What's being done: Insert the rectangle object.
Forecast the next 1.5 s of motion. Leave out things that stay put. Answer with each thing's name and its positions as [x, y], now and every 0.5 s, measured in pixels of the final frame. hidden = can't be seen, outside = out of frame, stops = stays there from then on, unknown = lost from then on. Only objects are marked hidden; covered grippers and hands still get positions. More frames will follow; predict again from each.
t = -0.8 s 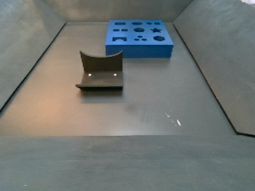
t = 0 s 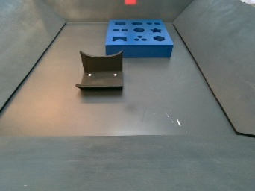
red rectangular peg: [130, 1] [125, 6] [121, 10] [118, 11]

